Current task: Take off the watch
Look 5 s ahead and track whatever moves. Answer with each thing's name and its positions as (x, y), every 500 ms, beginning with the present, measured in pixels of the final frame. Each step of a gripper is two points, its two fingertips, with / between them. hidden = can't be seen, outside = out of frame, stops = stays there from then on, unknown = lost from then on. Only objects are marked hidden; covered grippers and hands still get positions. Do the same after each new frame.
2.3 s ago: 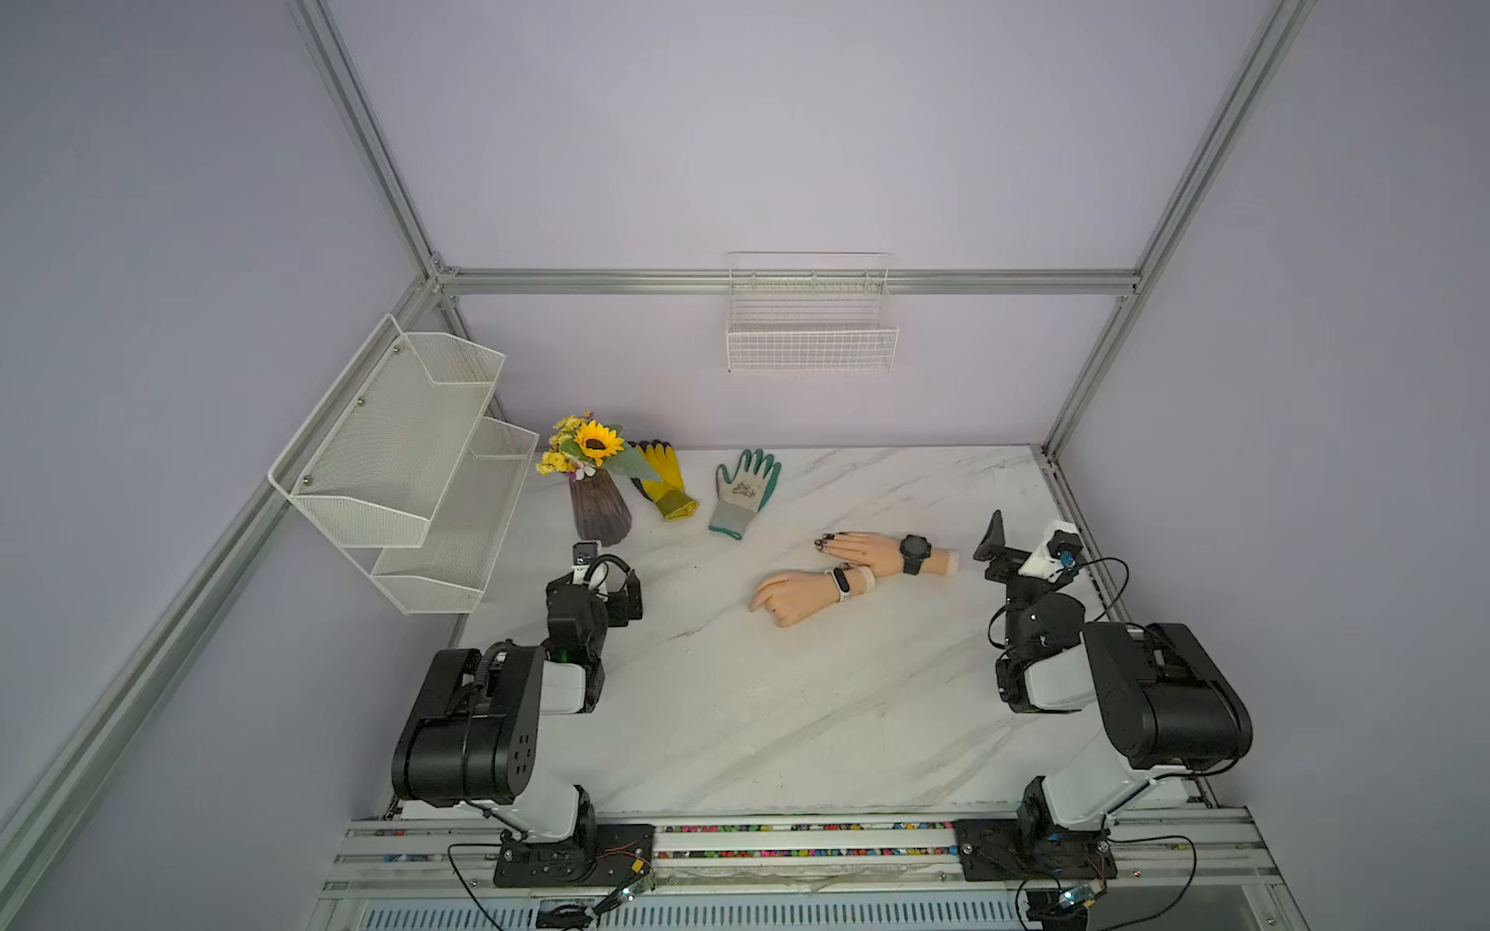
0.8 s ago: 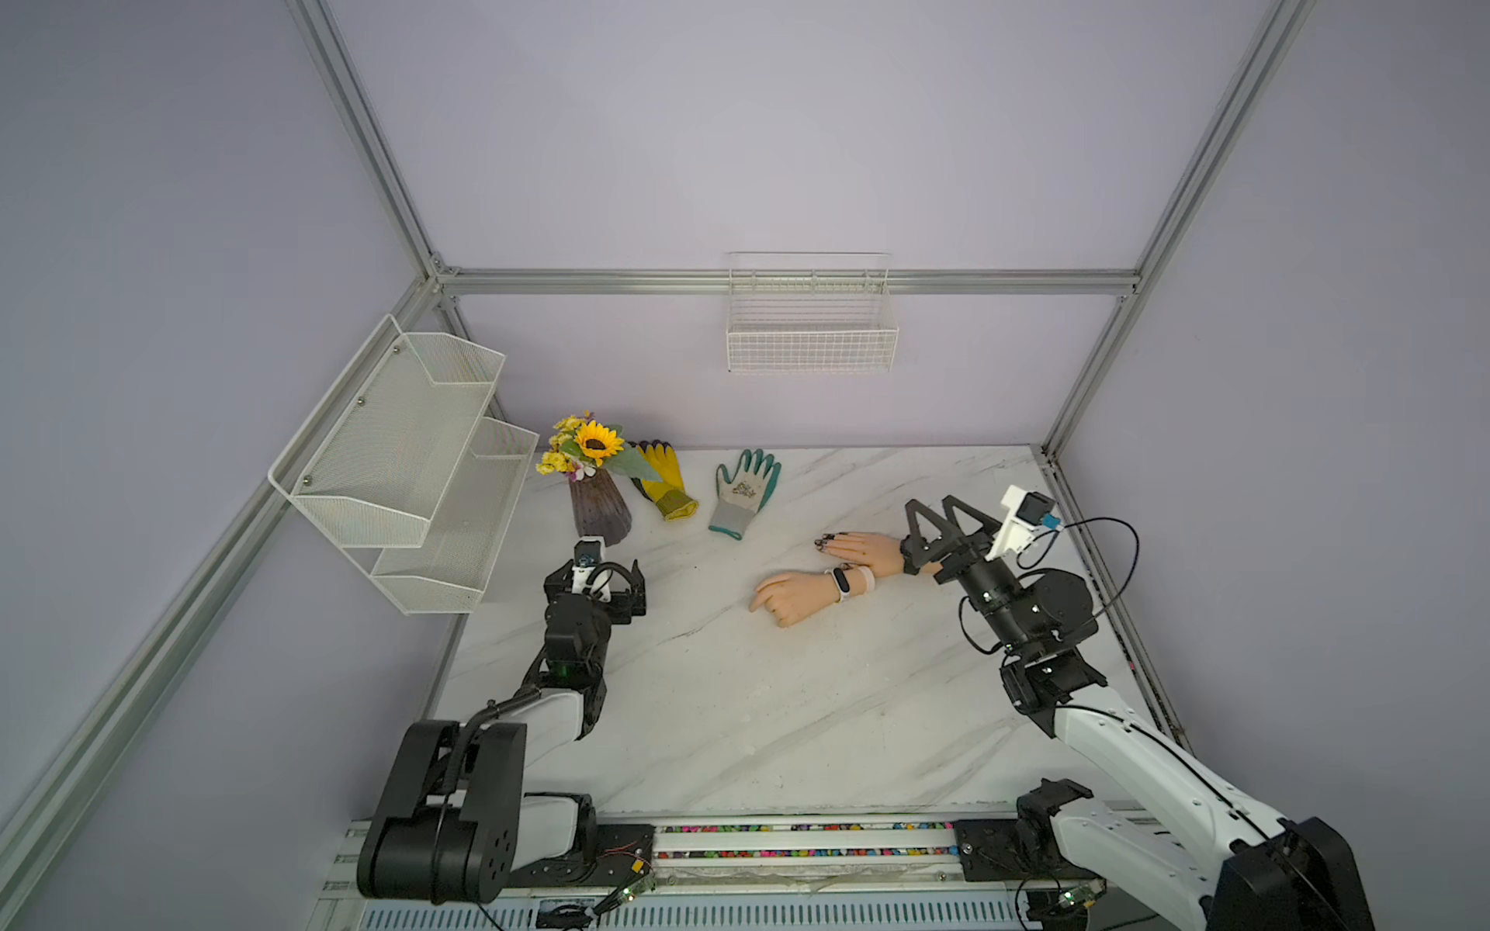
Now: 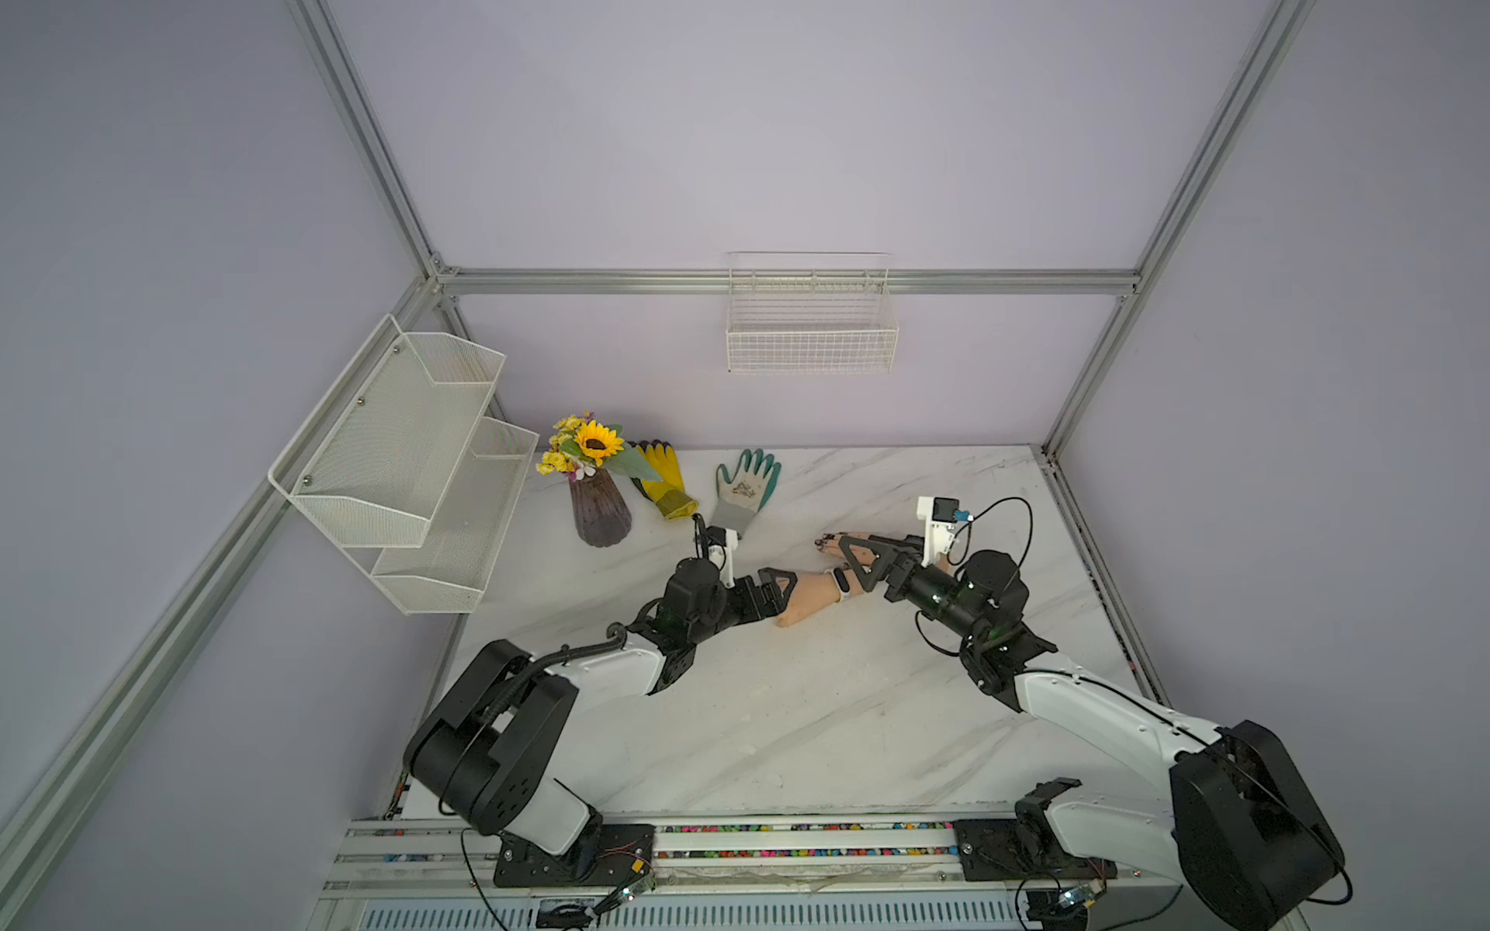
mannequin hand with curled fingers: (810, 594) (812, 594) (812, 594) (812, 596) (815, 596) (817, 598) (819, 607) (822, 626) (822, 613) (793, 624) (776, 633)
watch with white strap: (843, 582) (845, 582) (845, 582) (845, 587) (847, 589) (850, 594) (852, 603) (852, 626) (850, 618) (819, 633) (803, 643)
robot's left gripper: (756, 587)/(795, 577) (756, 603)/(790, 584) (754, 601)/(786, 585) (754, 602)/(786, 586) (752, 602)/(785, 586) (750, 601)/(783, 584) (747, 601)/(782, 584) (737, 592)/(777, 577) (719, 596)/(765, 583) (691, 579)/(739, 562) (668, 599)/(718, 578)
robot's right gripper: (843, 539)/(869, 539) (843, 541)/(868, 543) (837, 539)/(886, 510) (824, 565)/(858, 518) (805, 598)/(820, 550) (797, 614)/(804, 561) (810, 627)/(817, 569) (806, 656)/(807, 608) (804, 639)/(806, 620) (765, 598)/(772, 583) (723, 657)/(745, 607)

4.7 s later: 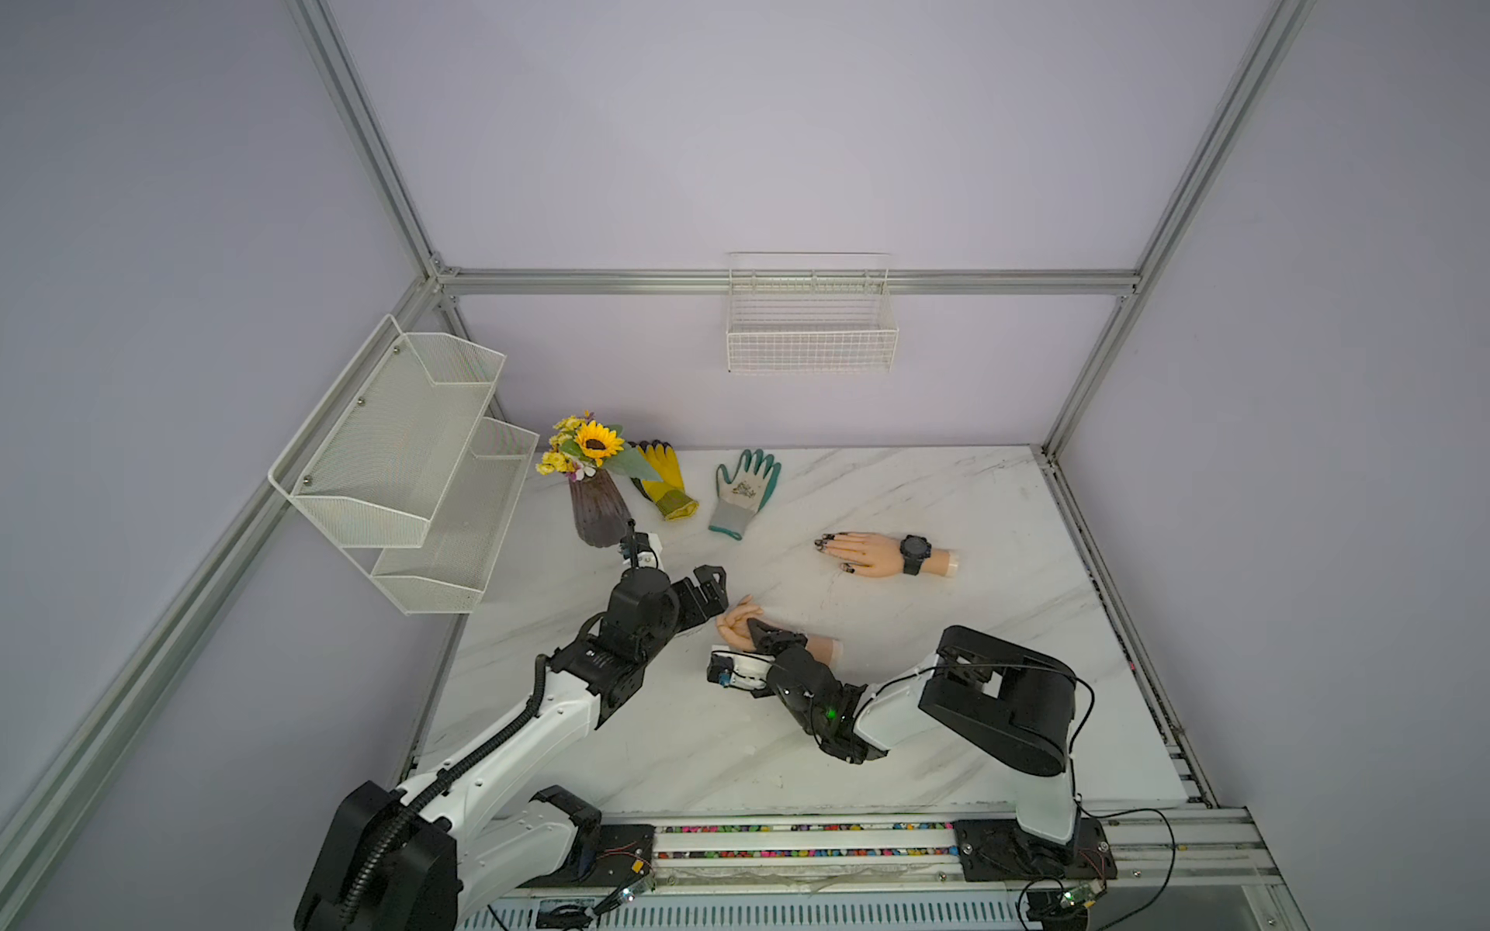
watch with white strap: (798, 645) (805, 642) (805, 640) (805, 637) (804, 637) (796, 646) (787, 656) (779, 660) (769, 659) (760, 657) (754, 656)
robot's left gripper: (674, 591)/(723, 571) (666, 602)/(717, 583) (699, 576)/(752, 571) (787, 580)/(842, 604) (734, 599)/(794, 605) (742, 639)/(784, 602) (749, 645)/(781, 614) (757, 635)/(774, 621) (767, 621)/(782, 617) (727, 633)/(757, 622) (721, 608)/(759, 599)
robot's right gripper: (746, 634)/(752, 617) (710, 658)/(739, 600) (783, 550)/(820, 515) (843, 568)/(867, 559) (826, 607)/(847, 600) (792, 633)/(811, 624) (772, 645)/(788, 633) (782, 609)/(805, 591) (814, 578)/(842, 568) (804, 592)/(833, 583) (803, 590)/(832, 581)

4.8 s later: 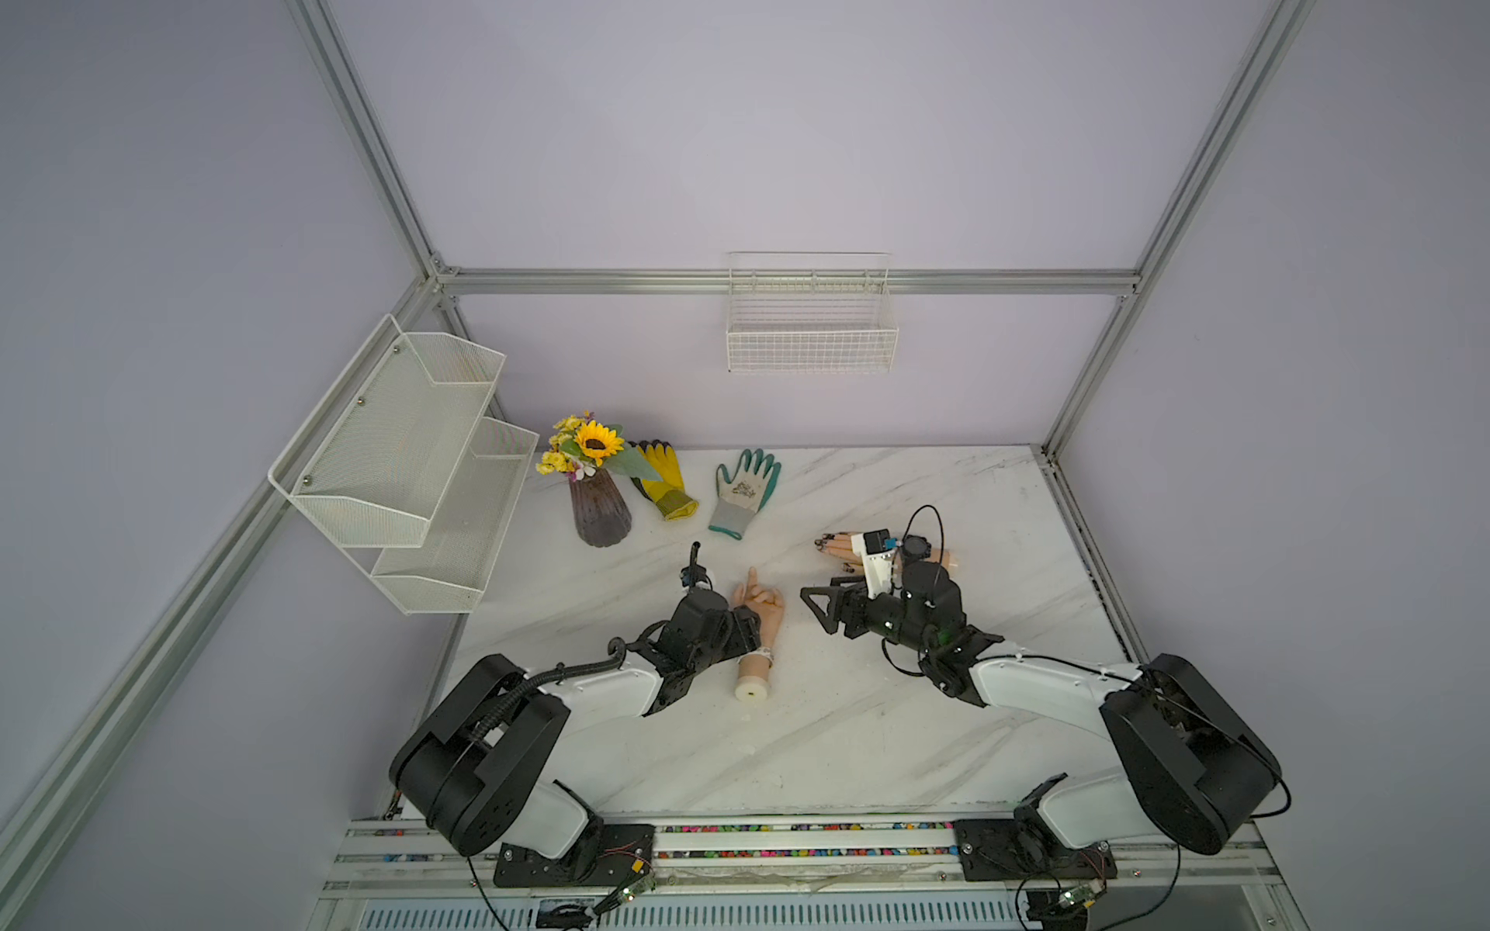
robot's left gripper: (724, 629)/(759, 618) (723, 595)/(763, 590) (719, 676)/(761, 665) (738, 683)/(778, 673) (744, 689)/(768, 684) (746, 686)/(771, 681) (747, 685)/(771, 680) stops
robot's right gripper: (802, 593)/(831, 583) (790, 595)/(808, 594) (765, 608)/(776, 616) (764, 625)/(776, 635) (766, 630)/(776, 637) (764, 643)/(773, 650) (761, 645)/(769, 652) (766, 652)/(769, 657) (777, 647)/(779, 653) stops

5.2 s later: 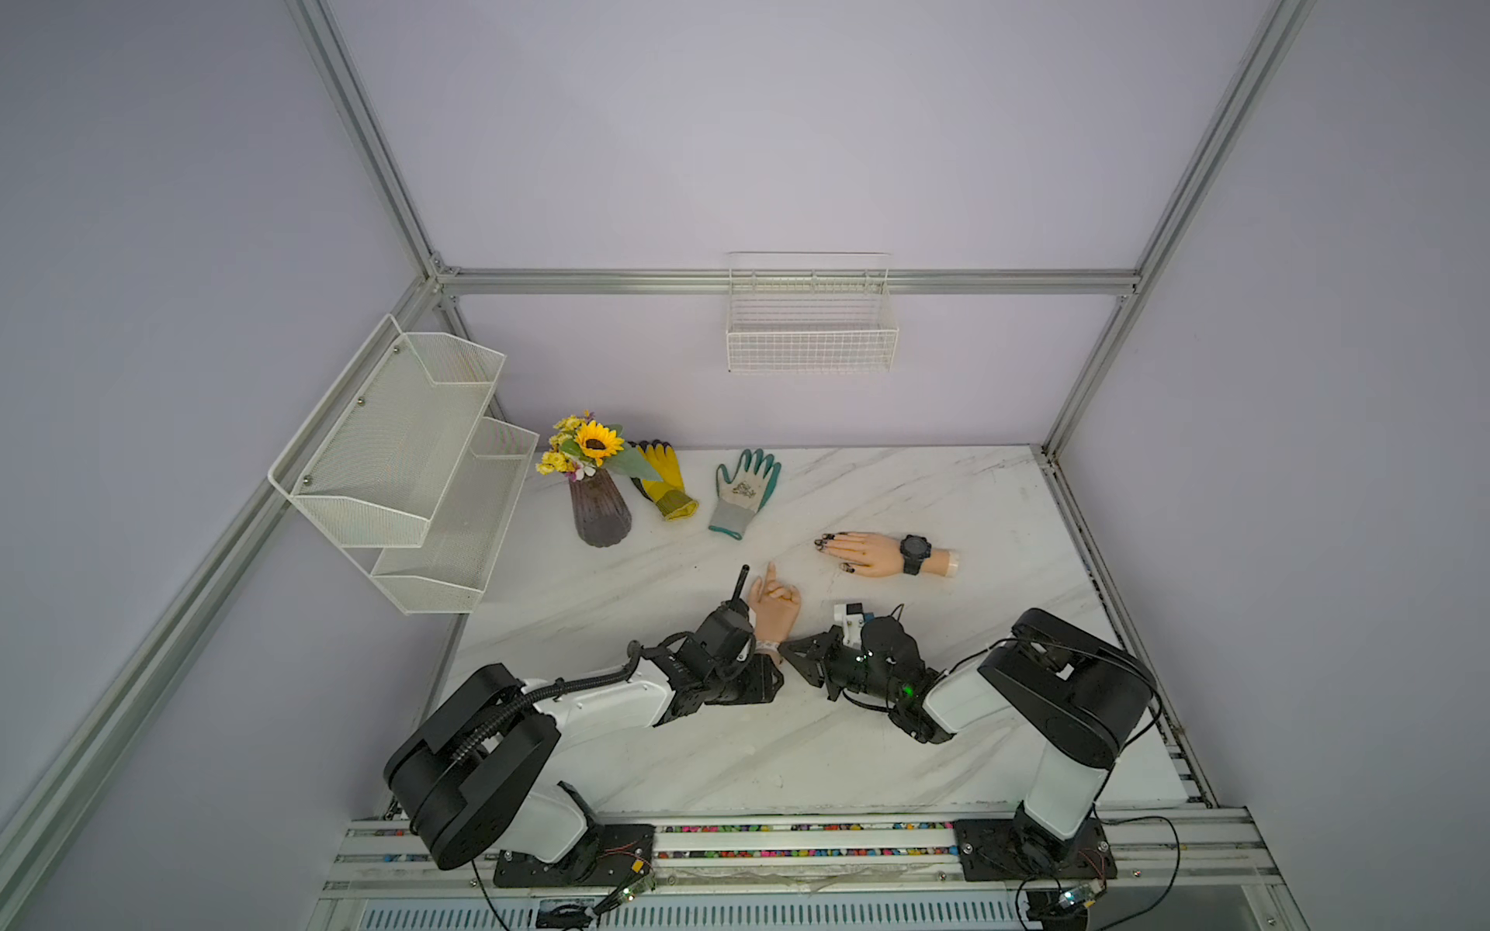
mannequin hand with curled fingers: (768, 628) (771, 628) (773, 628) (776, 627) (777, 626) (775, 628) (775, 628) (762, 632) (736, 639) stops
robot's left gripper: (758, 684)/(783, 683) (759, 685)/(783, 683) (759, 685)/(785, 685) (761, 683)/(787, 683) (748, 684)/(794, 684) (737, 624)/(789, 621) (751, 621)/(780, 605) (760, 614)/(765, 610) (712, 638)/(723, 623) (696, 657)/(726, 617) (659, 612)/(715, 587)
robot's right gripper: (782, 645)/(783, 648) (783, 644)/(783, 645) (781, 640)/(782, 641) (789, 593)/(789, 594) (807, 575)/(808, 577) (814, 578)/(826, 581) (805, 591)/(820, 594) (806, 589)/(822, 593) (723, 655)/(761, 644) (743, 674)/(789, 657) (748, 681)/(798, 663)

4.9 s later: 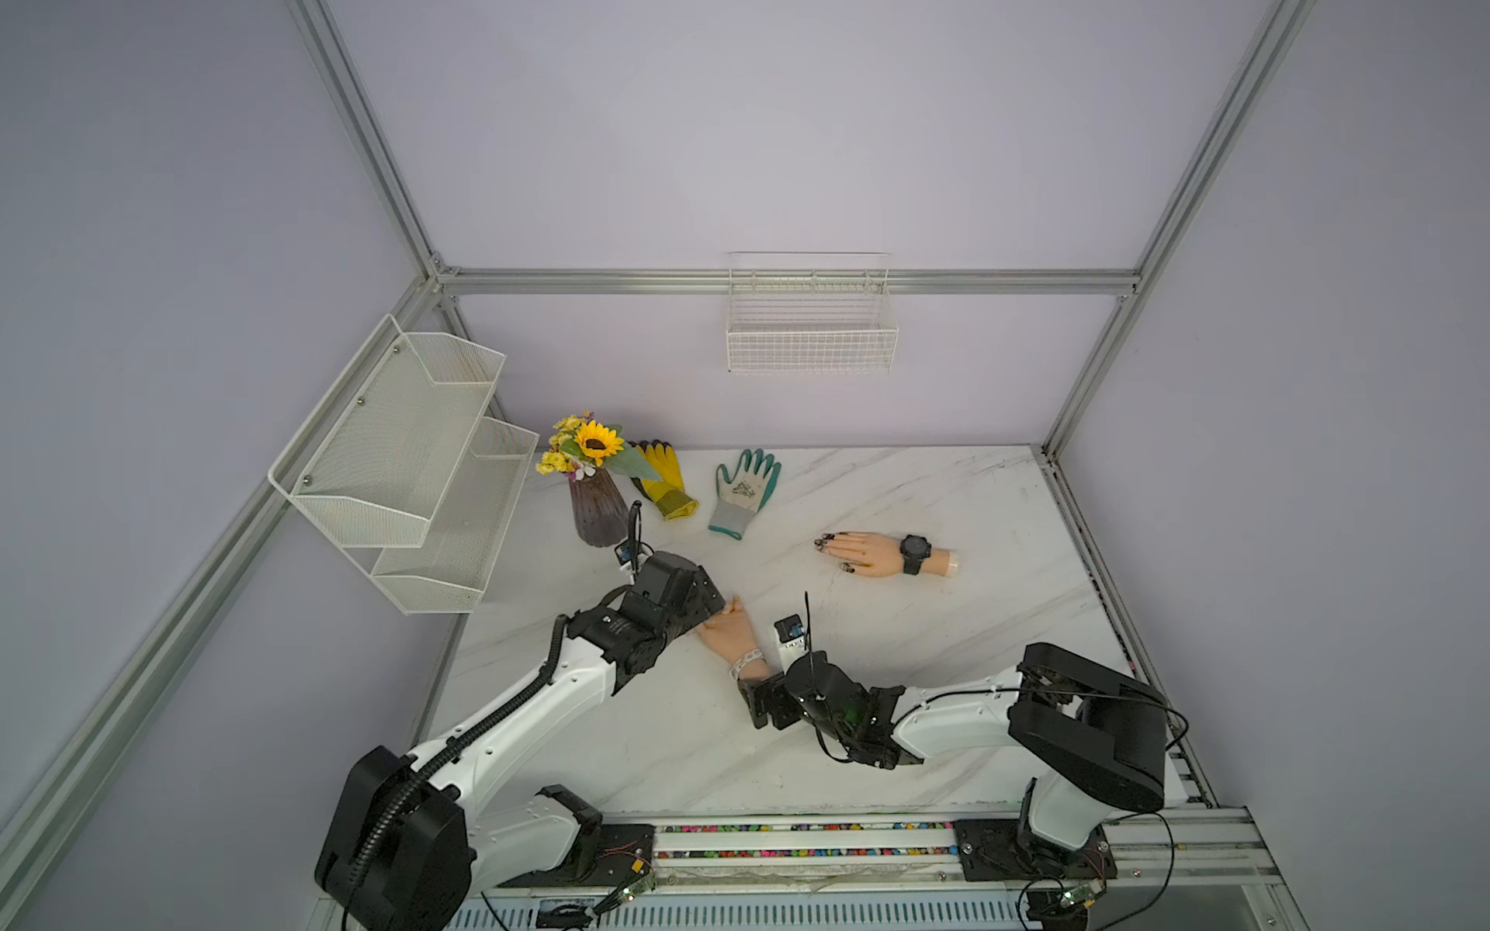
mannequin hand with curled fingers: (736, 645) (766, 624) (764, 621) (767, 620) (768, 614) (766, 608) stops
watch with white strap: (747, 663) (780, 626) stops
robot's left gripper: (661, 616)/(712, 585) (668, 621)/(727, 616) (688, 667)/(737, 644) (722, 644)/(745, 607) (739, 631)/(746, 614) (741, 616)/(745, 606) (741, 605)/(746, 597) stops
robot's right gripper: (742, 683)/(790, 661) (791, 645)/(844, 648) (769, 616)/(815, 620) (771, 592)/(814, 599) (771, 575)/(814, 572) (780, 590)/(807, 584) (784, 605)/(801, 601) (787, 599)/(805, 595) (788, 608)/(800, 606) (786, 605)/(798, 604) (795, 588)/(808, 587)

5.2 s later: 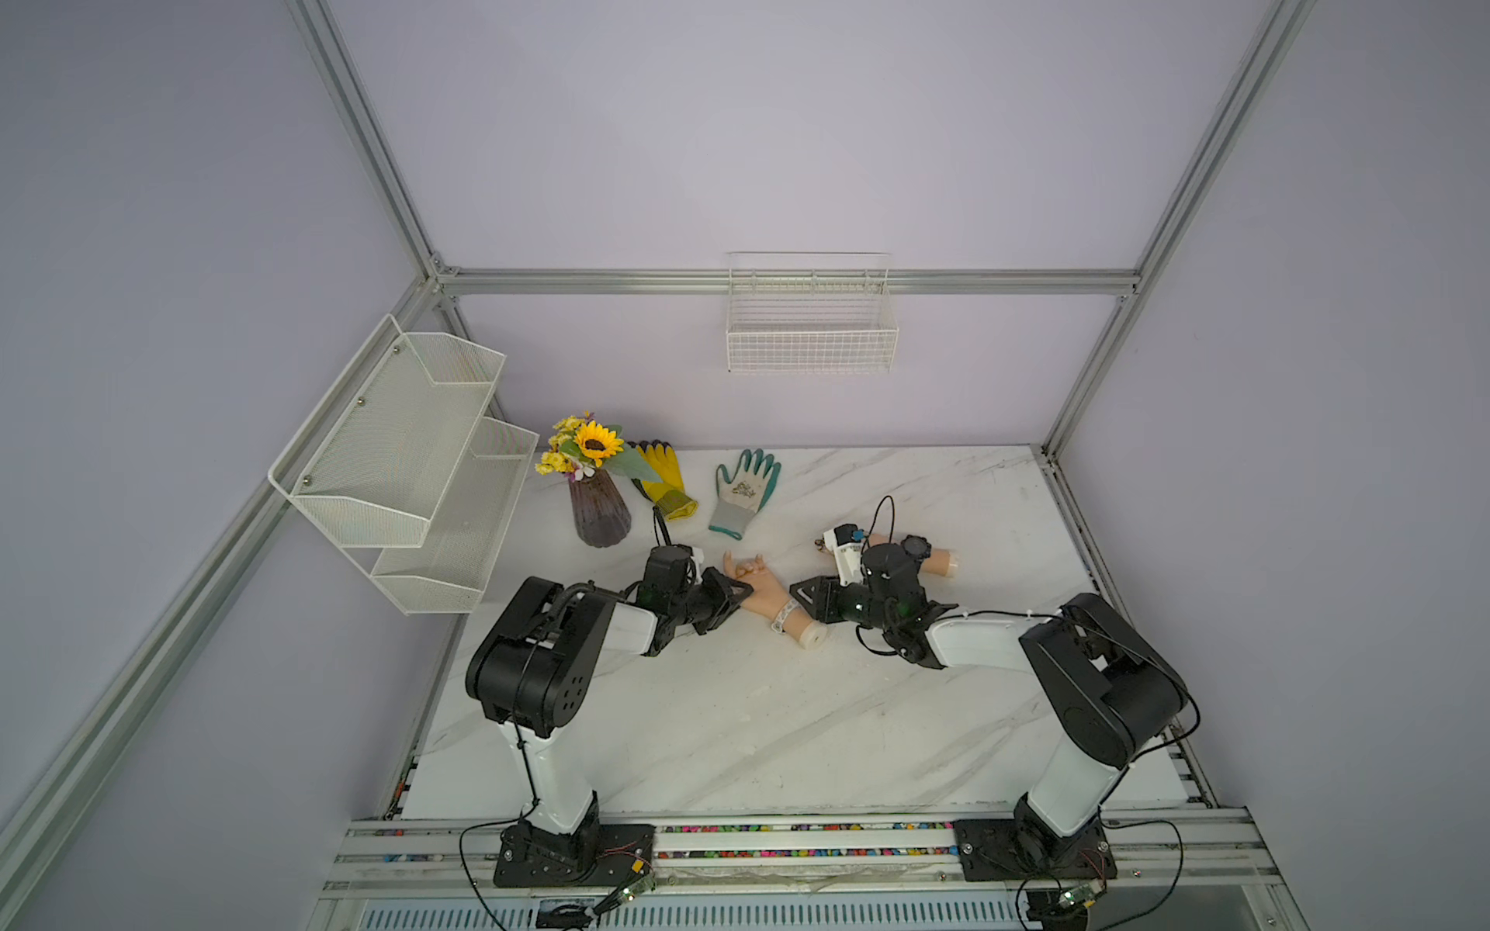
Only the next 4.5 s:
watch with white strap: (787, 617) (785, 617) (785, 617) (775, 624) (761, 630) (752, 633) stops
robot's left gripper: (746, 598)/(751, 591) (746, 598)/(751, 591) (746, 598)/(751, 592) (744, 601)/(749, 594) (731, 595)/(736, 590) (730, 594)/(736, 588) (731, 590)/(738, 585) (701, 592)/(746, 572) (727, 662)/(774, 634) (745, 670)/(778, 647)
robot's right gripper: (791, 589)/(803, 588) (784, 599)/(798, 599) (784, 599)/(793, 598) (780, 607)/(787, 607) (760, 617)/(761, 617) (759, 618)/(761, 618) (758, 612)/(759, 612) (775, 606)/(788, 606) (783, 595)/(802, 598) (780, 595)/(801, 599)

